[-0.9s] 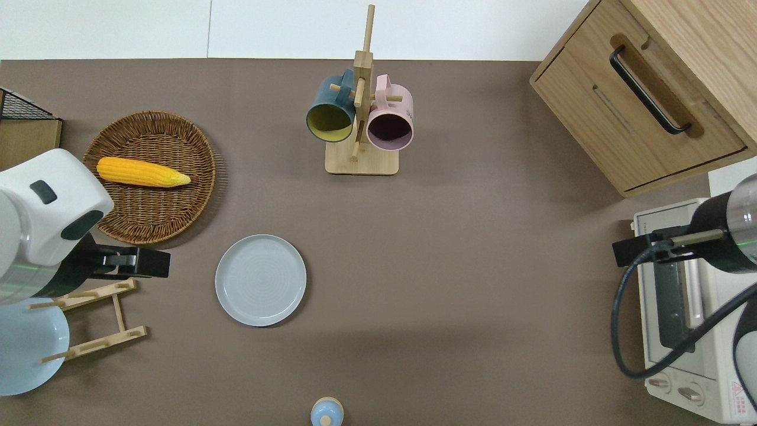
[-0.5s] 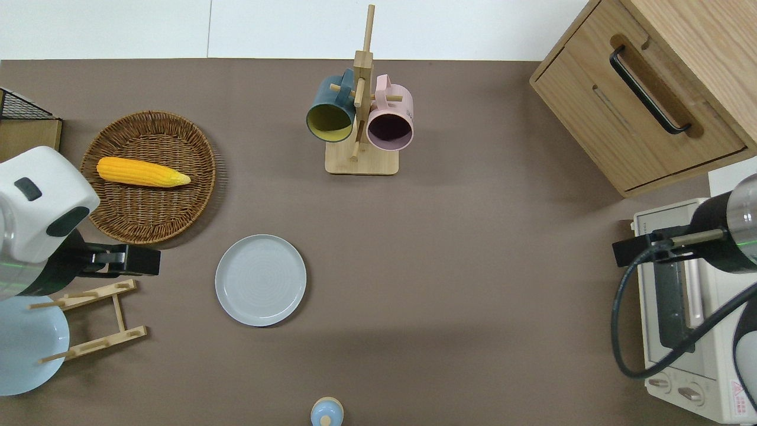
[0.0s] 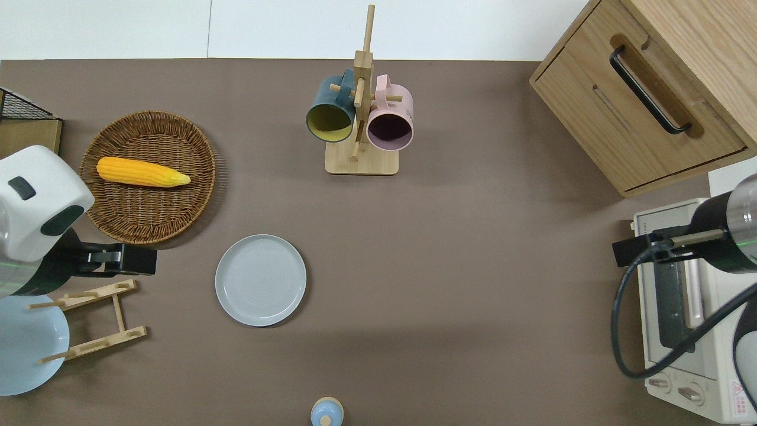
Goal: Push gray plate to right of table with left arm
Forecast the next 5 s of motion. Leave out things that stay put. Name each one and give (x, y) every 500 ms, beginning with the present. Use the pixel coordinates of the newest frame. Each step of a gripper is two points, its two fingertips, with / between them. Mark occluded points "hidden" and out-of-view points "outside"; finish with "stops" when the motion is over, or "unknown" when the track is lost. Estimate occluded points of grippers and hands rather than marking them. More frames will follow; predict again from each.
gray plate: (260, 280) (260, 280) (260, 280) (260, 280) (260, 280) (260, 280) (260, 280) (265, 281) (284, 284) (325, 288) (364, 289)
robot's left gripper: (148, 268)/(76, 269) (144, 274)/(76, 278) (177, 280)/(120, 285) (199, 276)/(150, 281) (220, 285)/(176, 291) (228, 287)/(197, 292) (231, 288)/(210, 291) (222, 288)/(221, 288) (240, 290)/(238, 290) (284, 297)/(283, 298) (324, 301)/(323, 301)

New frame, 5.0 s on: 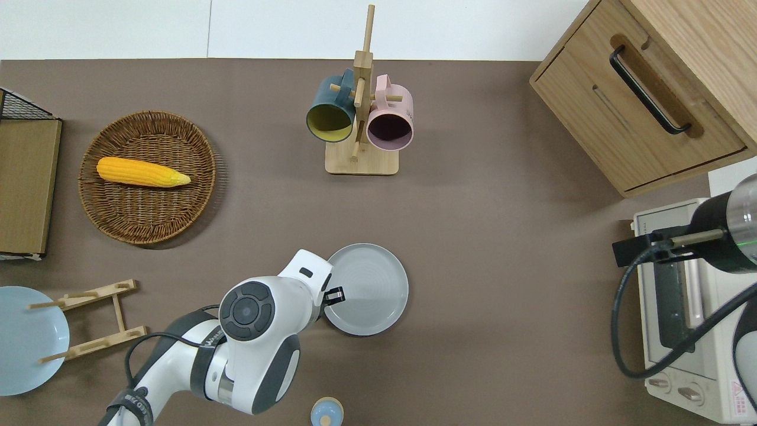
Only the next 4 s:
gray plate: (364, 289) (390, 291) (412, 297) (427, 297) (436, 295) stops
robot's left gripper: (324, 301)/(323, 301) (350, 305)/(349, 306) (374, 313)/(372, 314) (389, 313)/(387, 314) (400, 309)/(396, 310) (409, 301)/(370, 314) (337, 276)/(293, 284) (243, 254)/(192, 259) (151, 254)/(88, 258)

